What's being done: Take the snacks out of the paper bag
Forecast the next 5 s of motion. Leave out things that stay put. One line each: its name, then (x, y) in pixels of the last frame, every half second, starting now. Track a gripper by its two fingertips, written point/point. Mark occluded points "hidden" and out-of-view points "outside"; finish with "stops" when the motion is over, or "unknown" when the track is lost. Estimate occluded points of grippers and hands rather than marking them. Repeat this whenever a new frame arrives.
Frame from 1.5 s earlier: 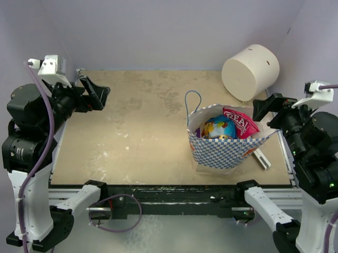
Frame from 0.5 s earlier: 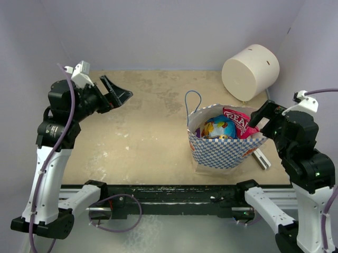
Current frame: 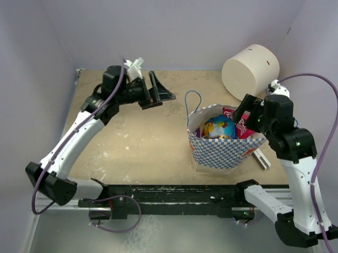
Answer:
blue checkered paper bag: (226, 138) (226, 138) (226, 138) (212, 136) (188, 133) (164, 130) (144, 128) (128, 128) (125, 130) (125, 133) (125, 133)
red REAL crisp bag: (240, 124) (240, 125) (240, 125) (227, 123) (203, 119) (179, 115) (161, 118) (146, 126) (141, 134) (143, 138) (144, 140)
blue cartoon snack bag: (220, 129) (220, 129) (220, 129) (207, 127) (185, 123) (164, 120) (144, 120) (128, 123) (125, 127) (129, 129) (129, 130)
purple Fox's candy bag: (201, 135) (201, 135) (201, 135) (188, 133) (167, 129) (146, 126) (127, 124) (112, 124) (110, 130) (112, 134) (112, 135)
robot's left gripper: (163, 102)/(174, 96) (183, 100)/(190, 101) (195, 104)/(196, 104) (187, 98)/(187, 98) (157, 92)/(157, 92) (113, 97)/(113, 97) (100, 96)/(100, 96) (88, 81)/(88, 81) (111, 92)/(111, 92) (115, 96)/(115, 96) (118, 96)/(118, 96)
robot's right gripper: (235, 113)/(256, 120) (241, 109)/(261, 119) (244, 112)/(264, 122) (245, 110)/(266, 119) (231, 108)/(251, 114) (210, 109)/(226, 113) (196, 109)/(209, 113) (177, 116)/(185, 117) (160, 131)/(175, 128) (146, 138)/(161, 134) (147, 140)/(157, 138)

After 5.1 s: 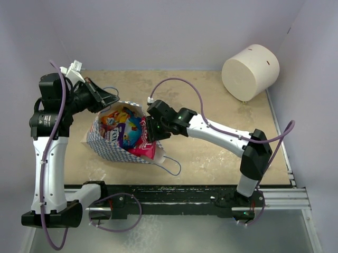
red REAL crisp bag: (144, 140) (143, 139) (143, 139) (151, 130) (160, 120) (170, 110) (191, 98) (204, 91) (215, 105) stops
purple Fox's candy bag: (112, 135) (112, 135) (111, 134) (111, 135) (111, 136) (111, 137) (110, 136) (109, 135) (111, 137) (116, 141) (117, 142)
robot's left gripper: (118, 97)/(118, 97) (120, 98)/(120, 98) (120, 98)/(120, 98) (120, 100)/(120, 100) (119, 100)/(119, 100) (118, 99)/(118, 99) (118, 101)/(118, 101) (117, 101)/(117, 101) (119, 103)/(119, 103) (124, 111)/(124, 111) (126, 114)/(126, 114)
robot's right gripper: (148, 140)/(155, 138) (150, 143)/(162, 140) (147, 148)/(157, 146) (149, 136)/(150, 136) (142, 130)/(142, 130) (173, 98)/(173, 98) (195, 77)/(195, 77) (209, 87)/(209, 87) (221, 120)/(223, 122) (203, 118)/(215, 120) (157, 145)/(168, 136)

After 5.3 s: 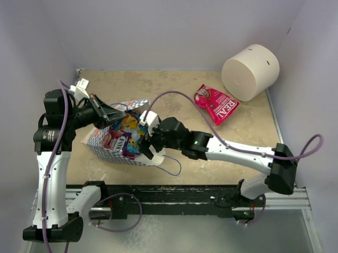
blue checkered paper bag: (127, 135) (127, 136) (127, 135) (126, 134) (125, 134) (125, 134) (125, 132) (124, 131) stops
blue cartoon snack bag: (134, 132) (134, 133) (133, 134) (135, 134) (141, 138) (149, 140) (164, 119) (194, 96) (204, 88) (210, 95) (214, 99)
purple Fox's candy bag: (116, 141) (117, 143) (117, 143) (115, 142) (116, 142) (123, 142) (124, 141) stops
robot's left gripper: (126, 114)/(126, 114) (125, 113)/(125, 113) (125, 113)/(125, 113) (124, 116)/(124, 116) (121, 113)/(121, 113) (120, 111)/(120, 111) (119, 111)/(119, 111) (119, 113)/(119, 113) stops
robot's right gripper: (139, 149)/(150, 133) (141, 137)/(147, 122) (141, 137)/(145, 128) (141, 134)/(141, 134) (139, 135)/(139, 135) (146, 130)/(146, 130) (166, 103)/(166, 103) (204, 76)/(204, 76) (209, 72)/(209, 72) (216, 100)/(216, 100) (217, 111)/(220, 112)

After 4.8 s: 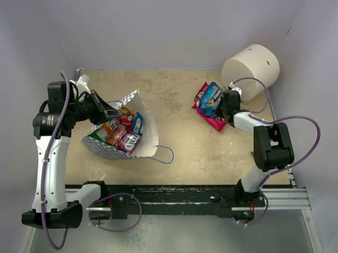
blue checkered paper bag: (123, 129) (125, 131) (128, 134) (129, 136) (131, 140) (133, 145) (132, 145) (130, 142) (128, 140) (126, 138) (125, 137)
purple Fox's candy bag: (125, 139) (125, 139) (126, 141) (127, 143) (129, 147) (130, 150) (129, 150) (128, 149) (126, 147) (125, 146) (129, 142)
small blue snack packet: (137, 124) (138, 125) (140, 126) (141, 127) (143, 131) (144, 134) (145, 134) (144, 132) (142, 130) (141, 129) hidden
robot's left gripper: (121, 113)/(121, 113) (121, 118)/(121, 118) (124, 121)/(124, 121) (126, 129)/(126, 129) (124, 142)/(124, 142) (126, 136)/(126, 136) (126, 135)/(126, 135) (127, 135)/(127, 135) (128, 134)/(128, 134) (128, 134)/(128, 134) (124, 134)/(124, 134)
robot's right gripper: (217, 111)/(217, 111) (217, 111)/(232, 118) (194, 124)/(209, 126) (162, 138)/(173, 127) (147, 164)/(153, 147) (139, 173)/(143, 161) (136, 164)/(144, 147) (129, 157)/(137, 140) (128, 153)/(133, 141) (126, 146)/(127, 145) (132, 142)/(132, 142)

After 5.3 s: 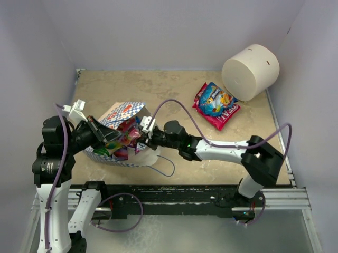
blue checkered paper bag: (124, 136) (125, 135) (124, 134) (124, 134) (126, 136) (127, 137) (124, 134) (121, 132) (118, 129) (119, 126) (125, 131)
purple Fox's candy bag: (134, 138) (162, 124) (193, 102) (215, 88) (215, 94) (215, 98) stops
robot's left gripper: (121, 132)/(121, 132) (121, 130)/(121, 130) (120, 129)/(120, 129) (125, 125)/(125, 125) (131, 133)/(131, 133) (129, 136)/(129, 136) (128, 132)/(128, 132) (123, 111)/(123, 111) (107, 75)/(107, 75) (108, 63)/(108, 63) (124, 112)/(124, 112)
robot's right gripper: (137, 139)/(137, 139) (165, 133)/(165, 133) (204, 98)/(204, 98) (218, 92)/(218, 92) (215, 98)/(217, 99) (212, 101)/(228, 107) (182, 114)/(198, 111) (156, 141)/(167, 136) (148, 134)/(159, 131) (146, 133)/(158, 131) (160, 132)/(175, 128)

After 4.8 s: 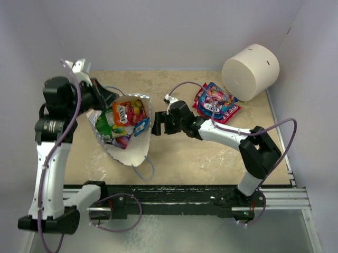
blue checkered paper bag: (123, 128) (128, 137) (131, 141) (131, 140) (132, 139) (133, 138) (132, 135) (132, 133) (132, 133) (133, 135) (134, 136)
small blue snack packet: (141, 126) (144, 135) (145, 139) (145, 138) hidden hidden hidden (163, 148) hidden hidden (230, 125)
robot's left gripper: (118, 94)/(118, 94) (126, 120)/(126, 120) (129, 120)/(129, 120) (129, 122)/(129, 122) (130, 124)/(130, 124) (129, 125)/(129, 125) (128, 122)/(128, 122) (128, 121)/(128, 121) (128, 121)/(128, 121) (130, 125)/(130, 125) (131, 127)/(131, 127)
robot's right gripper: (152, 132)/(165, 130) (167, 140)/(177, 126) (146, 174)/(144, 156) (146, 152)/(145, 135) (148, 139)/(148, 131) (146, 136)/(146, 134) (155, 148)/(155, 146) (190, 125)/(191, 124) (231, 110)/(232, 110) (233, 124)/(233, 125) (227, 115)/(236, 125)

